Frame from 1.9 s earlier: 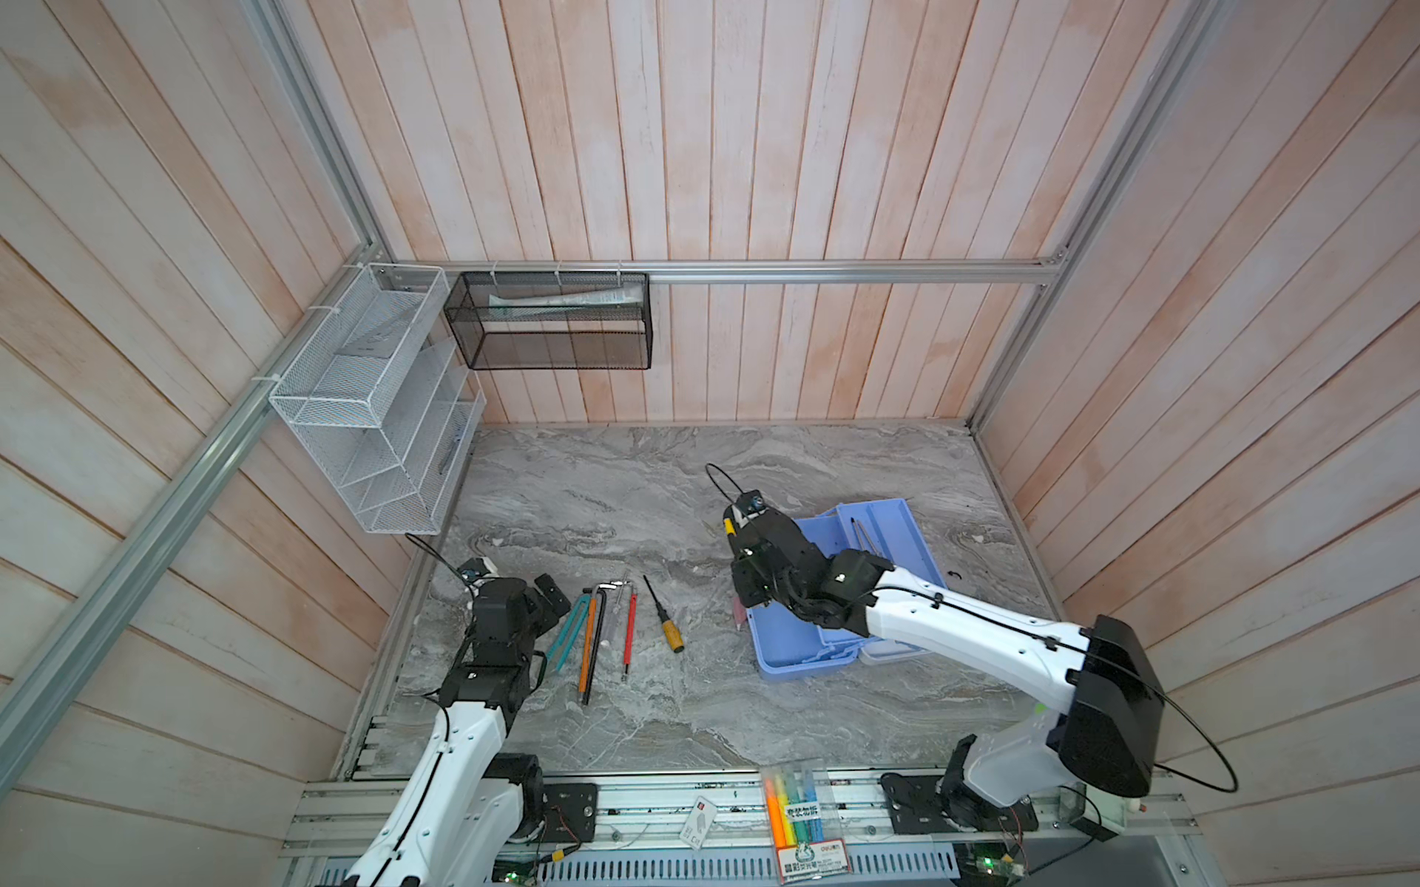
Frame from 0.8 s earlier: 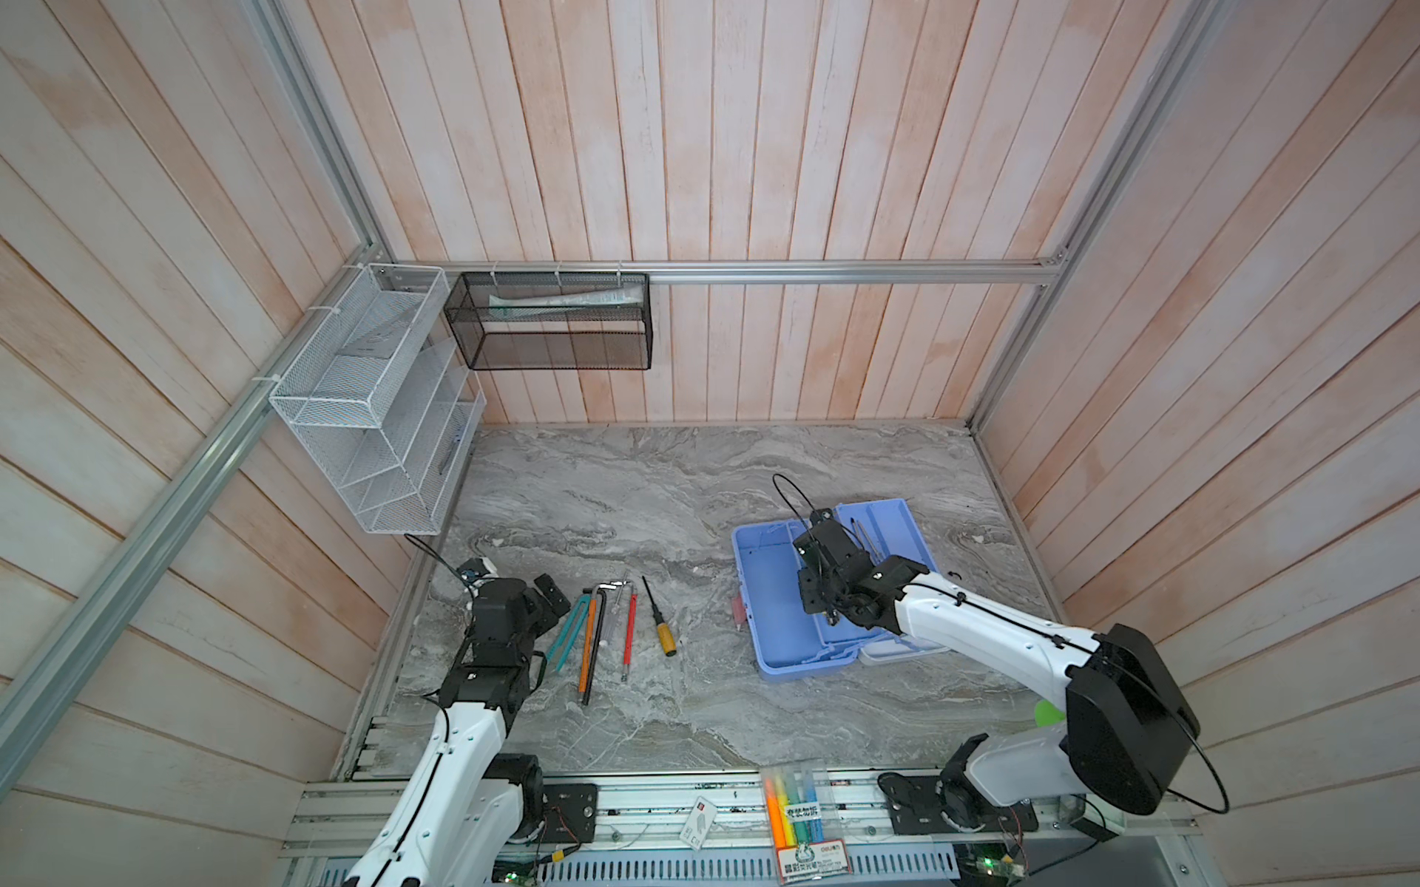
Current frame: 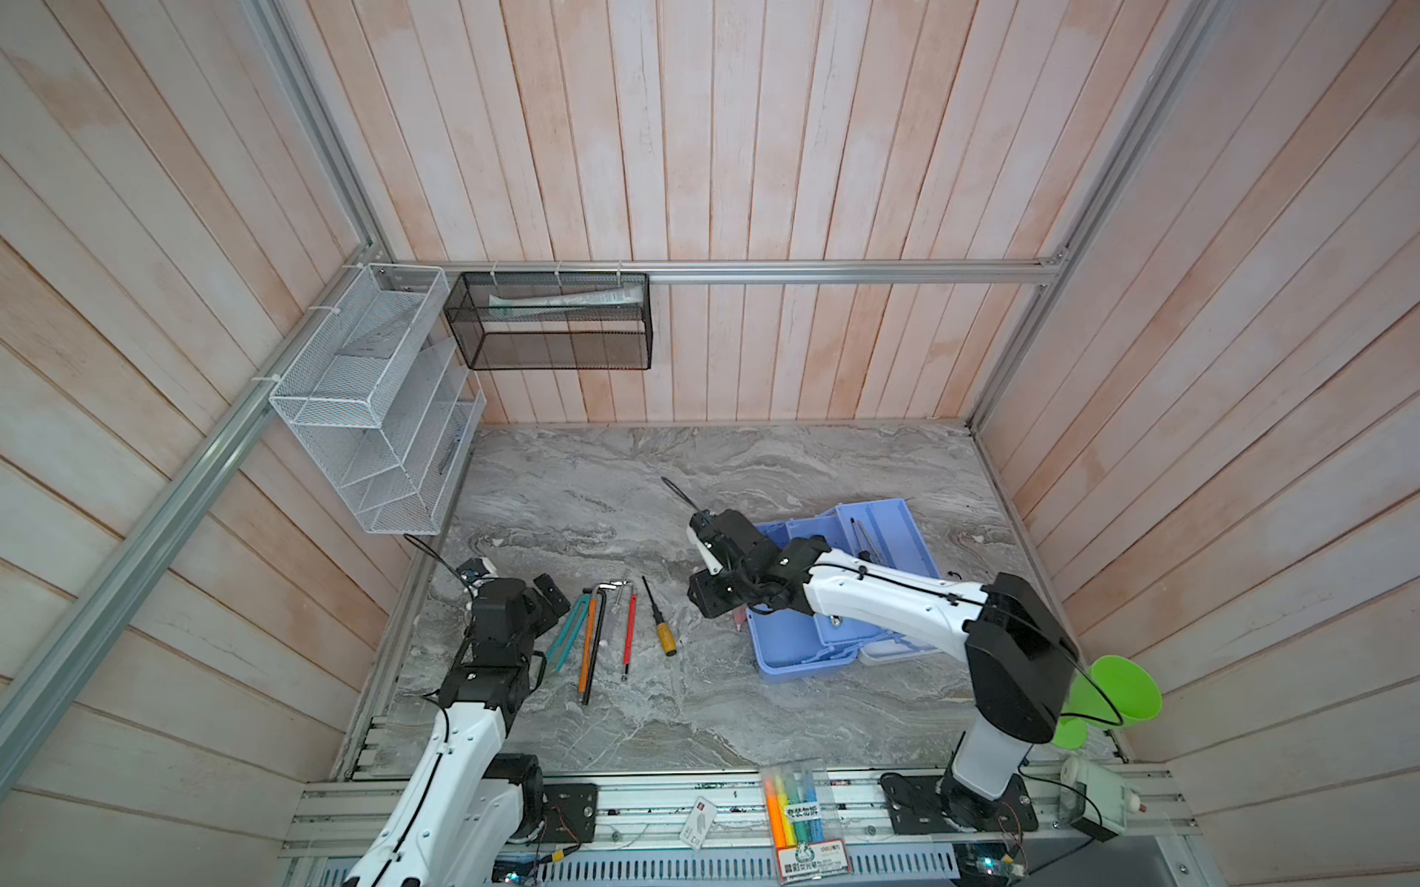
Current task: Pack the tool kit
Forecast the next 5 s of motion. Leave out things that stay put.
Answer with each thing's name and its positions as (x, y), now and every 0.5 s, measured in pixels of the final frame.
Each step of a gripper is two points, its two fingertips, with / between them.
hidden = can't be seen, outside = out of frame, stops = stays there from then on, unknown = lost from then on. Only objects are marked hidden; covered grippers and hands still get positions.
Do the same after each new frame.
orange-handled screwdriver: (659, 616) (659, 616) (659, 616) (661, 616) (730, 565) (857, 519) (906, 540) (902, 547) hidden (903, 548) (903, 548)
robot's right gripper: (689, 595)/(711, 585) (645, 626)/(665, 614) (650, 630)/(663, 621) (656, 627)/(660, 623) (712, 574)/(718, 572) (867, 516)/(874, 515) (906, 546)/(913, 545) (895, 549)/(914, 548) (752, 537)/(770, 532) (634, 598)/(651, 590) (617, 613)/(634, 603)

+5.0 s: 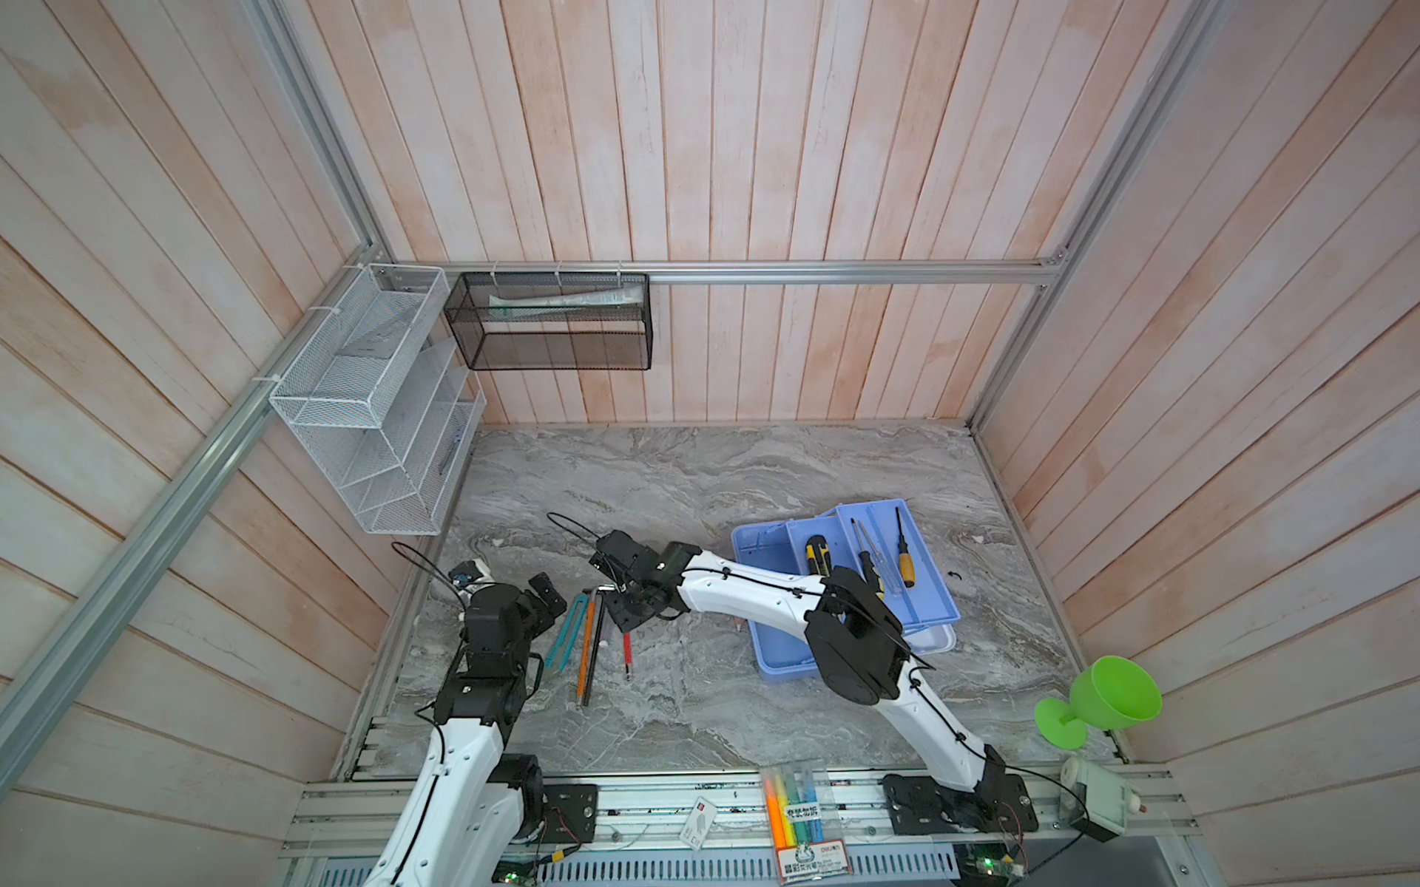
red hex key: (626, 630) (629, 627) (642, 617) (654, 608) (683, 590) (721, 572) (779, 591) (780, 600) stops
small clear screwdriver: (612, 625) hidden hidden (637, 614) stops
robot's right gripper: (617, 614)/(633, 603) (620, 623)/(633, 614) (628, 617)/(634, 612) (646, 601)/(648, 599) (675, 581)/(677, 580) (711, 553)/(713, 553) (774, 571)/(776, 571) (774, 585)/(776, 585) (771, 586)/(777, 585) (746, 558)/(759, 556) (644, 592)/(668, 583)

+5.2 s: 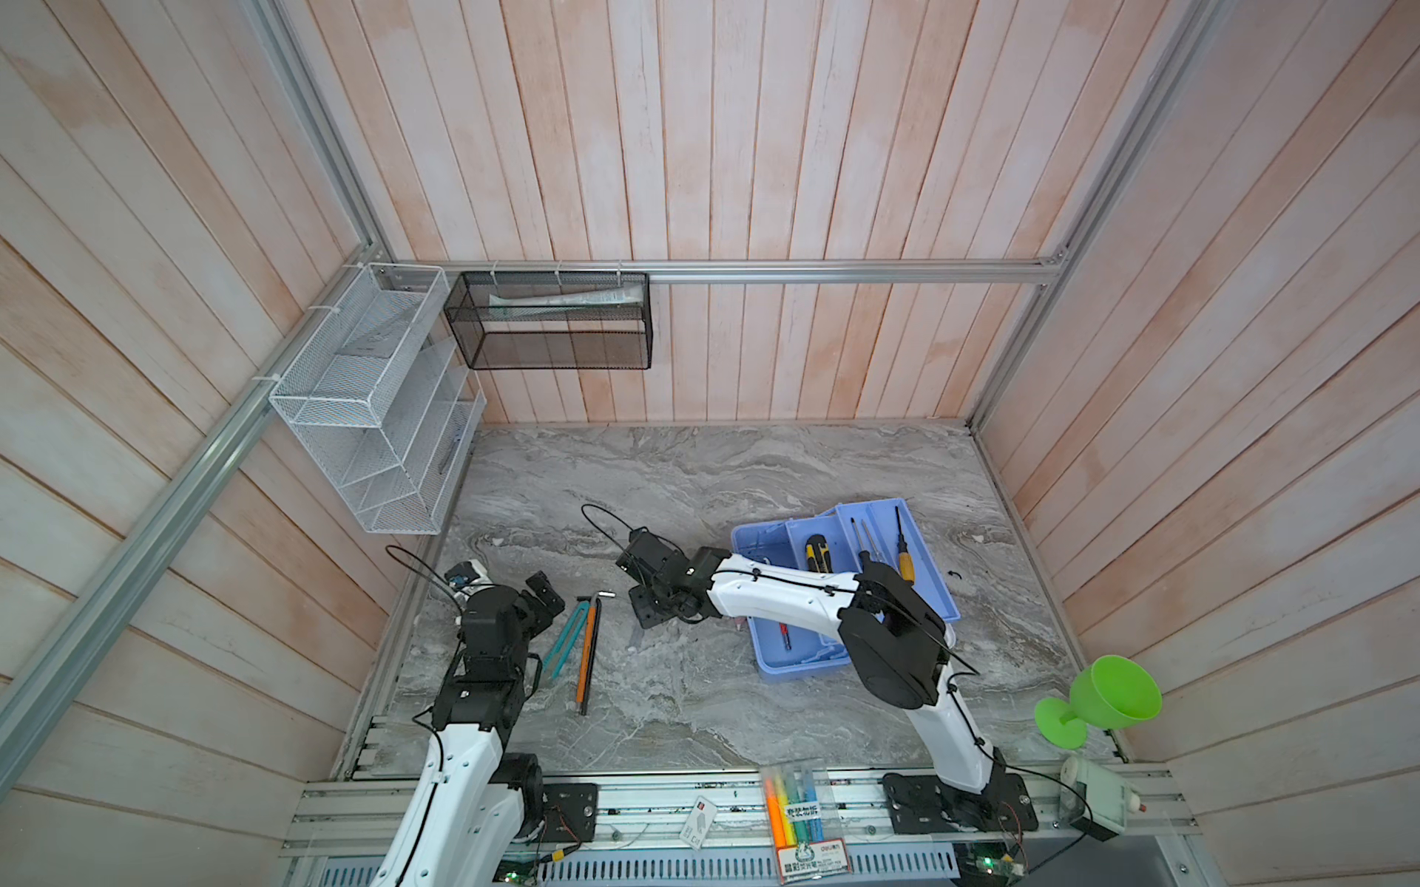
robot's left gripper: (495, 610)/(542, 576) (495, 611)/(542, 578) (494, 611)/(542, 578) (495, 611)/(542, 578) (495, 613)/(542, 580) (497, 618)/(545, 584) (498, 618)/(545, 585) (500, 620)/(548, 586) (501, 619)/(548, 586) (505, 626)/(550, 590) (532, 638)/(577, 603)
robot's right gripper: (637, 607)/(661, 596) (622, 622)/(645, 609) (648, 630)/(663, 621) (666, 622)/(670, 619) (764, 526)/(769, 525) (895, 527)/(900, 527) (917, 550)/(923, 550) (918, 557)/(924, 557) (913, 563)/(931, 564) (847, 526)/(866, 525) (776, 552)/(792, 547)

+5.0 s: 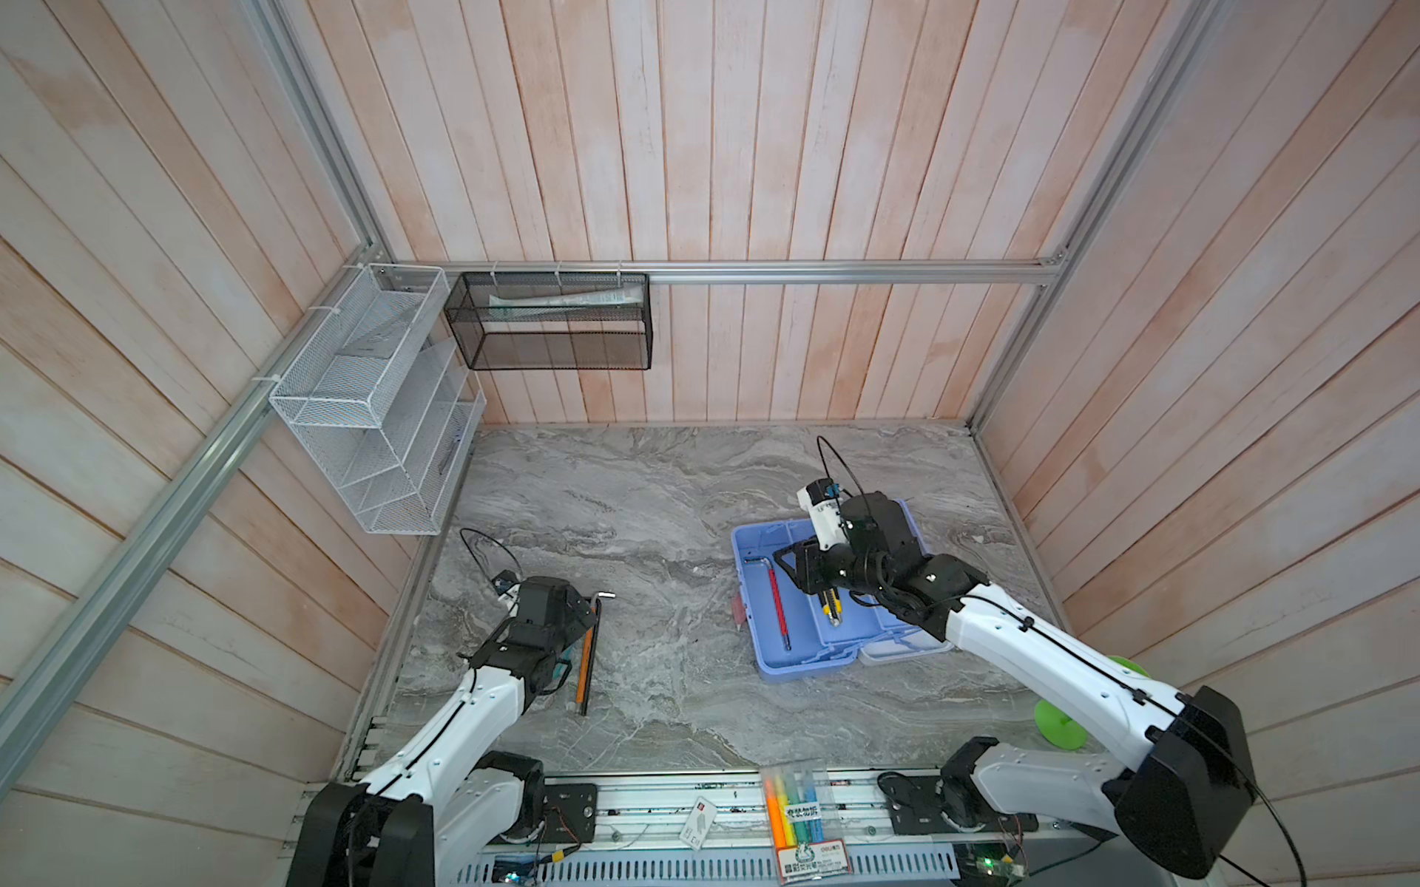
orange hex key: (586, 650) (586, 650) (590, 650) (616, 650) (630, 650) (630, 650) (627, 650) (619, 650) (619, 650) (620, 649) (640, 633)
black hex key: (592, 654) (592, 654) (594, 654) (619, 650) (635, 648) (635, 648) (632, 648) (624, 648) (624, 648) (625, 646) (640, 631)
teal utility knife: (564, 643) hidden hidden hidden (612, 648) stops
robot's left gripper: (533, 638)/(578, 603) (553, 647)/(598, 611) (563, 651)/(607, 617) (601, 653)/(643, 622) (556, 617)/(599, 580) (496, 638)/(543, 597) stops
robot's right gripper: (776, 555)/(792, 550) (770, 556)/(786, 552) (761, 565)/(776, 561) (751, 568)/(765, 563) (672, 606)/(686, 597) (633, 632)/(644, 624) (631, 630)/(641, 623) (619, 634)/(629, 626) (614, 632)/(624, 624) (607, 632)/(617, 624) (622, 624)/(628, 619)

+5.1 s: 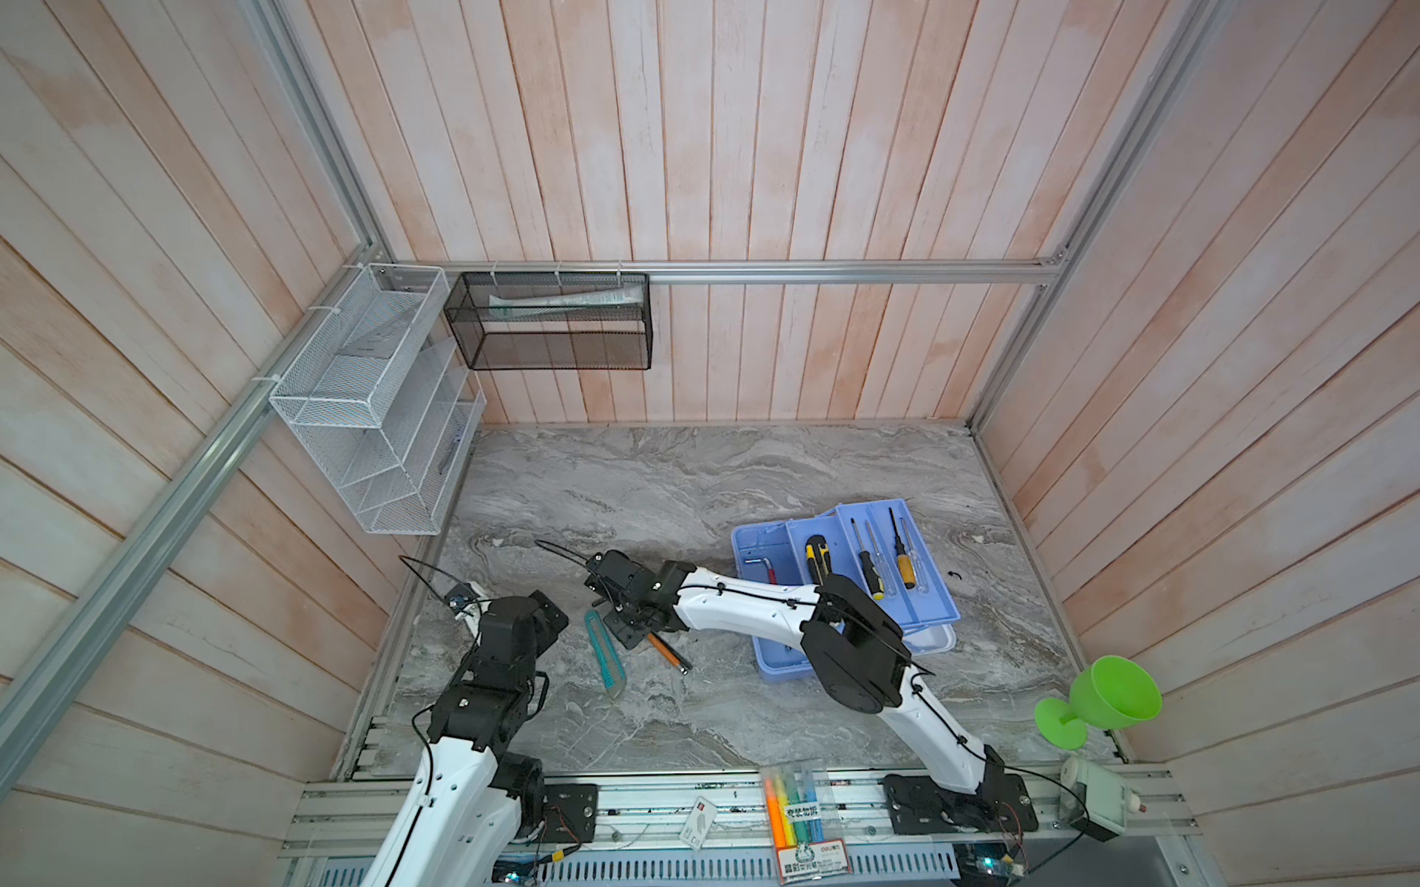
orange hex key: (643, 630) (652, 628) (665, 609) (701, 578) (732, 591) (761, 610) stops
robot's right gripper: (626, 619)/(629, 616) (634, 615)/(635, 614) (645, 597)/(647, 596) (681, 560)/(682, 560) (769, 555)/(770, 555) (753, 580)/(755, 580) (755, 590)/(759, 589) (752, 563)/(764, 559) (654, 587)/(668, 574) (627, 621)/(639, 606) (643, 617)/(649, 609)

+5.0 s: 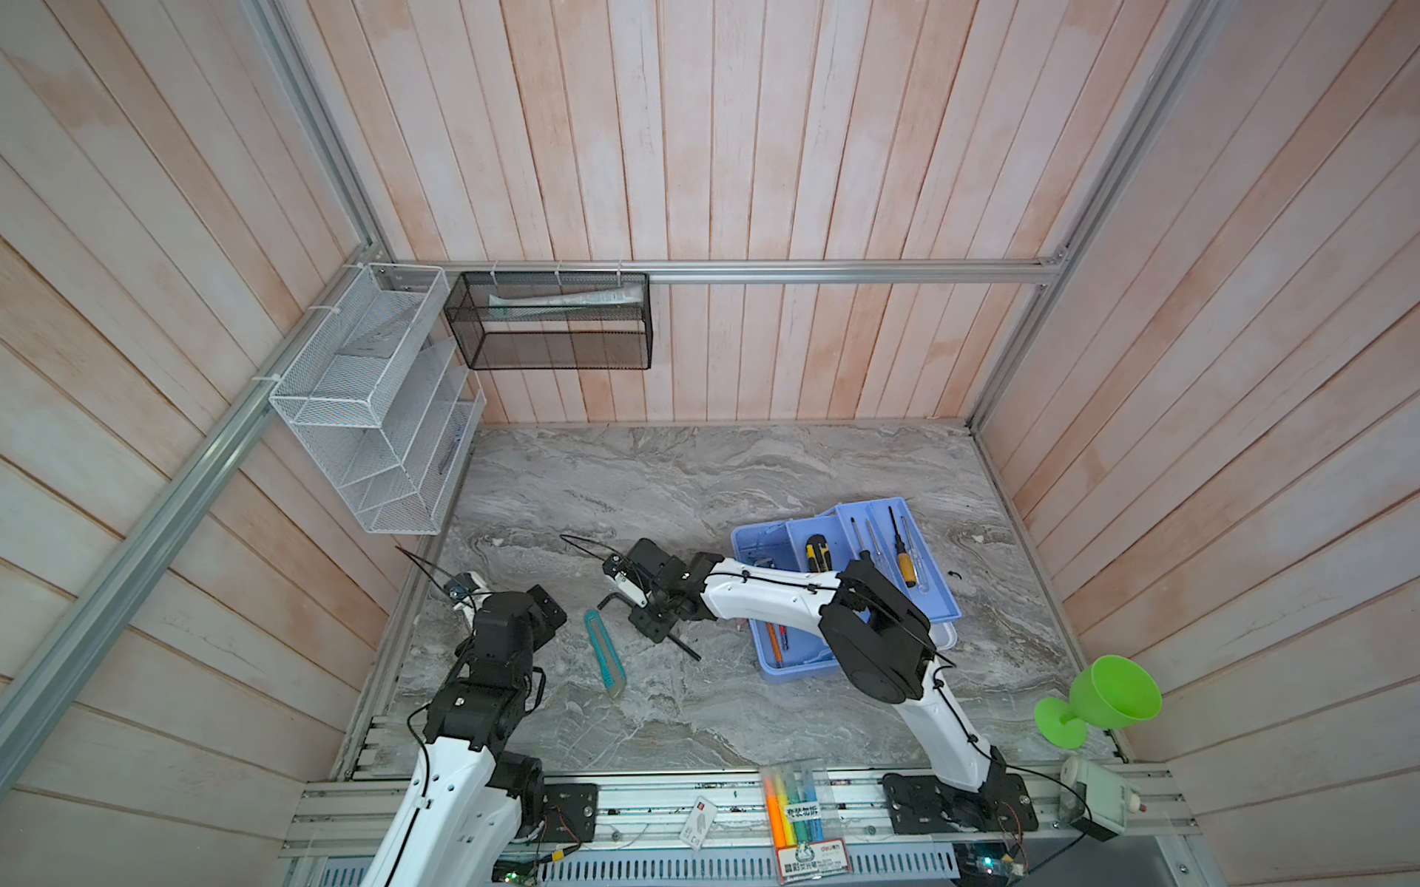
black hex key: (650, 623) (664, 611) (684, 596) (722, 579) (773, 592) (781, 601) stops
robot's left gripper: (491, 629)/(540, 591) (491, 629)/(540, 591) (491, 629)/(540, 591) (491, 629)/(540, 591) (491, 629)/(540, 591) (491, 629)/(540, 591) (490, 629)/(540, 591) (490, 628)/(540, 591) (475, 642)/(523, 599) (458, 653)/(503, 603) (453, 651)/(499, 602)
robot's right gripper: (642, 619)/(649, 610) (651, 602)/(652, 602) (665, 580)/(665, 580) (732, 549)/(732, 549) (786, 567)/(787, 567) (780, 580)/(780, 580) (773, 579)/(778, 578) (726, 561)/(744, 555) (607, 637)/(633, 619) (587, 658)/(613, 637) (593, 663)/(618, 640)

